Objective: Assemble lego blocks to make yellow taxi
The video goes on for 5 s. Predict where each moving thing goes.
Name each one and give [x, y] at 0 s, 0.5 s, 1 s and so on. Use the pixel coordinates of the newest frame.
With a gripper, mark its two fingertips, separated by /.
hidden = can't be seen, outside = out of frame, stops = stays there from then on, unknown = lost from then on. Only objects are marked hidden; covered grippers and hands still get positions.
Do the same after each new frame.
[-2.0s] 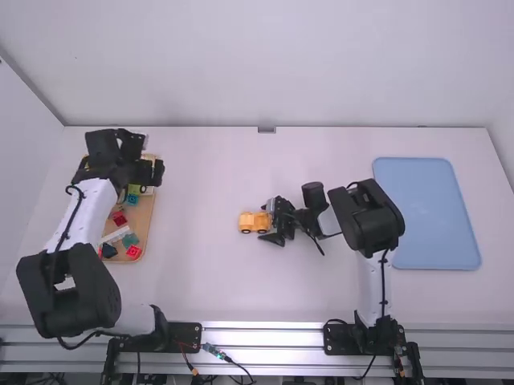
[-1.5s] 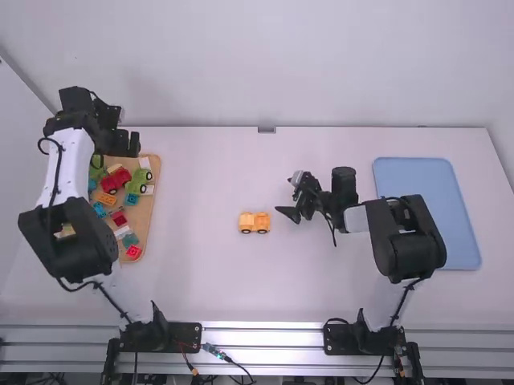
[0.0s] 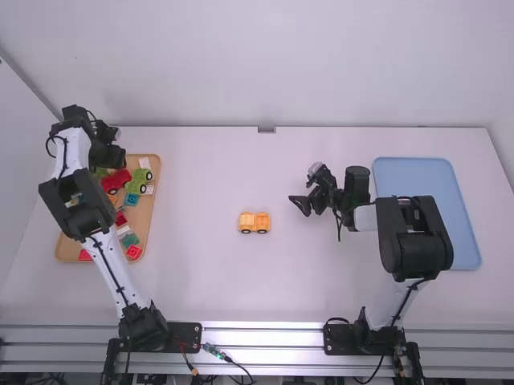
yellow lego brick: hidden [115, 169] [115, 169] [120, 164] [122, 161] hidden hidden hidden hidden hidden hidden
robot's left gripper: [105, 162]/[124, 165] [103, 159]/[122, 164] [98, 162]/[116, 166] [99, 165]/[117, 170] [100, 165]/[119, 171] [111, 148]/[127, 155] [116, 156]/[131, 163] [120, 159]/[132, 165] [121, 159]/[128, 163] [122, 161]/[128, 163] [125, 161]/[129, 163]

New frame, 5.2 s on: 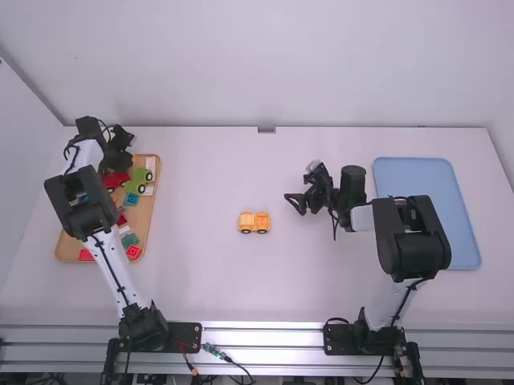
yellow lego brick: hidden [124, 142] [155, 117] [205, 160] hidden hidden hidden hidden hidden hidden hidden
robot's left gripper: [125, 162]/[130, 164] [120, 143]/[124, 145] [149, 119]/[154, 122] [202, 158]/[205, 163] [233, 188]/[235, 194] [236, 192]/[237, 198] [240, 193]/[242, 199] [241, 192]/[242, 198] [243, 190]/[245, 196] stops
robot's right gripper: [285, 194]/[303, 176] [283, 184]/[300, 171] [281, 175]/[298, 161] [279, 177]/[293, 164] [267, 189]/[274, 180] [251, 196]/[256, 188] [246, 199]/[251, 192] [244, 198]/[248, 193] [242, 196]/[246, 193] stops

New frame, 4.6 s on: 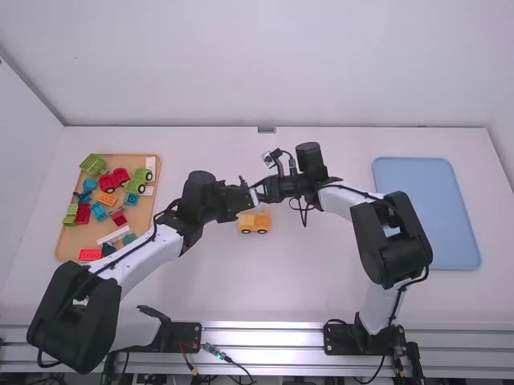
robot's left gripper: [243, 187]/[245, 193] [240, 181]/[247, 201] [233, 179]/[247, 209] [246, 172]/[258, 205] [263, 185]/[266, 217] [272, 179]/[275, 212] [268, 183]/[273, 210] [267, 188]/[271, 210] [267, 191]/[270, 208] stops
robot's right gripper: [244, 194]/[247, 191] [244, 193]/[246, 191] [262, 185]/[265, 182] [278, 204]/[279, 197] [279, 203]/[279, 194] [272, 207]/[271, 198] stops

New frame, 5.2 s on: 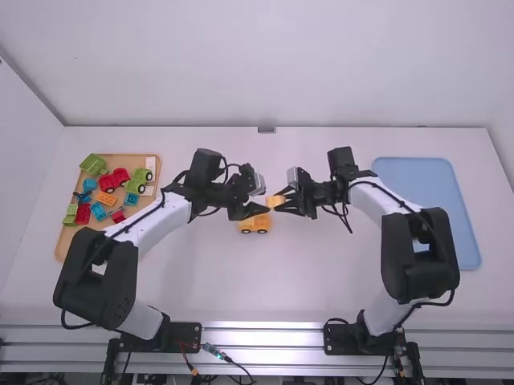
yellow lego brick: [275, 201] [268, 209] [267, 213] [267, 212] [267, 212] [267, 209] [269, 215] [285, 219] [297, 223] [295, 225] [293, 227]
robot's left gripper: [265, 193]/[269, 209] [261, 199]/[265, 215] [261, 204]/[263, 220] [263, 206]/[264, 220] [263, 210]/[264, 216] [263, 207]/[264, 215] [264, 214]/[266, 221] [282, 214]/[283, 221] [292, 220]/[293, 227] [290, 221]/[291, 228] [289, 212]/[291, 239]
robot's right gripper: [274, 207]/[274, 199] [267, 214]/[267, 205] [267, 219]/[266, 210] [266, 218]/[265, 209] [266, 218]/[265, 208] [268, 229]/[263, 198] [307, 204]/[314, 174] [316, 208]/[333, 182] [324, 215]/[343, 189] stops

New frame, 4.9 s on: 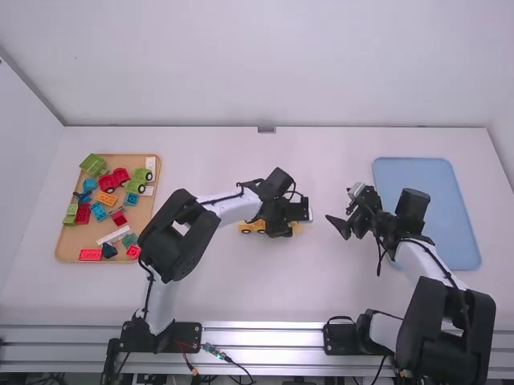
robot's left gripper: [290, 217]/[291, 234] [282, 205]/[282, 235] [250, 191]/[251, 223] [248, 193]/[250, 224] [247, 197]/[250, 229] stops
robot's right gripper: [326, 215]/[346, 190] [324, 216]/[344, 190] [290, 224]/[304, 193] [291, 231]/[306, 206] [286, 235]/[295, 212] [286, 235]/[292, 217] [288, 234]/[294, 220] [286, 231]/[291, 217] [286, 234]/[291, 219] [283, 231]/[287, 215] [287, 229]/[292, 217]

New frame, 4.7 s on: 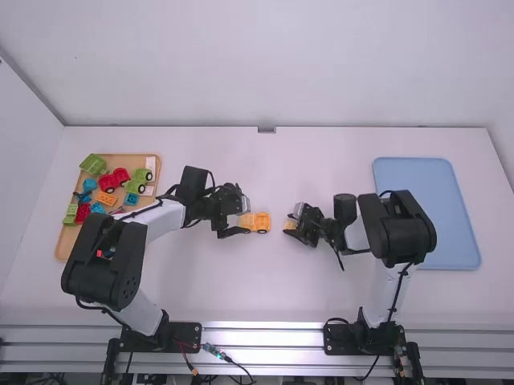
yellow lego brick: [292, 225] [292, 225] [293, 224] [292, 224] [290, 221] [285, 217] [281, 216] [279, 217] [278, 217] [278, 214] [273, 215]
robot's left gripper: [246, 198]/[249, 229] [246, 198]/[249, 229] [245, 198]/[248, 229] [245, 198]/[248, 229] [246, 199]/[248, 230] [249, 207]/[250, 236] [252, 208]/[253, 236] [253, 206]/[254, 235] [253, 213]/[255, 236] stops
robot's right gripper: [284, 230]/[288, 216] [288, 232]/[293, 220] [287, 230]/[290, 219] [288, 229]/[290, 221] [286, 227]/[288, 219] [281, 221]/[283, 213] [275, 221]/[276, 213] [273, 222]/[274, 213] [273, 222]/[274, 214] [272, 219]/[273, 210] [268, 219]/[268, 211]

